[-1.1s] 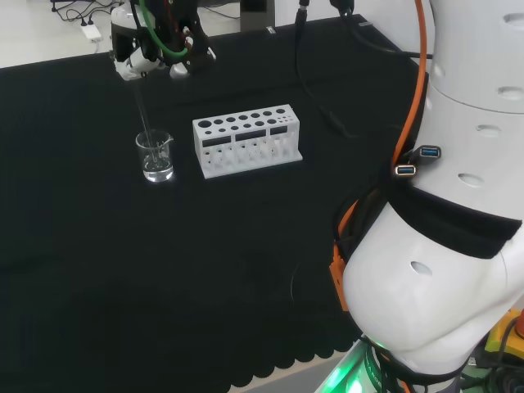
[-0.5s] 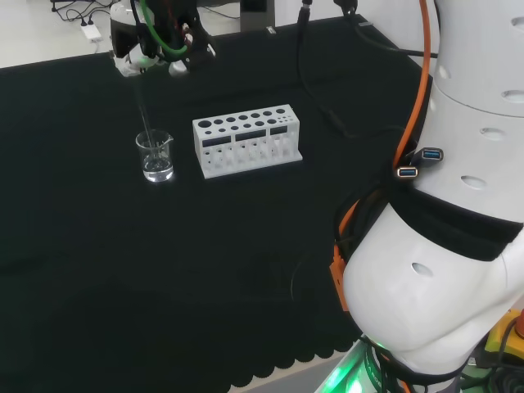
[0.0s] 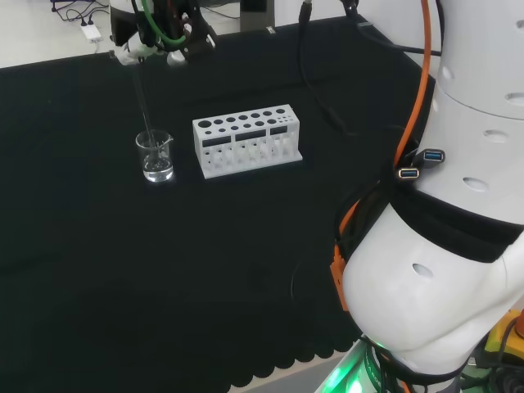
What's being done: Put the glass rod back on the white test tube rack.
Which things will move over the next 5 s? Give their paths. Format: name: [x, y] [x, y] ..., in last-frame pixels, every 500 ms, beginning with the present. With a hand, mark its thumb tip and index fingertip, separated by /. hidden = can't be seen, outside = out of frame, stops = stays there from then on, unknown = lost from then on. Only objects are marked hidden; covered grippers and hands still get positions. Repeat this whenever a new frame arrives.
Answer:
clear glass rod: [143, 105] [153, 95] [160, 85] [168, 77] [187, 70] [216, 62] [232, 59] [235, 62] [232, 70] stops
five-fingered robot hand: [131, 60]/[123, 56] [140, 50]/[132, 46] [148, 41]/[140, 37] [157, 35]/[149, 30] [178, 28]/[170, 23] [209, 19]/[201, 14] [226, 14]/[218, 9] [229, 18]/[221, 13] [228, 28]/[220, 23] stops

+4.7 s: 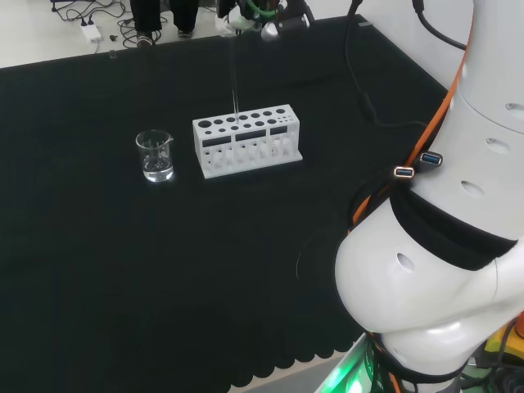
clear glass rod: [233, 73] [232, 74] [231, 78] [232, 87] [232, 98] [232, 110] [233, 114] [231, 113] stops
five-fingered robot hand: [229, 32]/[222, 27] [226, 32]/[219, 27] [225, 36]/[218, 30] [226, 46]/[219, 39] [226, 56]/[220, 49] [225, 69]/[218, 63] [226, 75]/[219, 69] [231, 78]/[217, 64] [236, 75]/[217, 51] [238, 68]/[218, 38] [240, 64]/[219, 29]

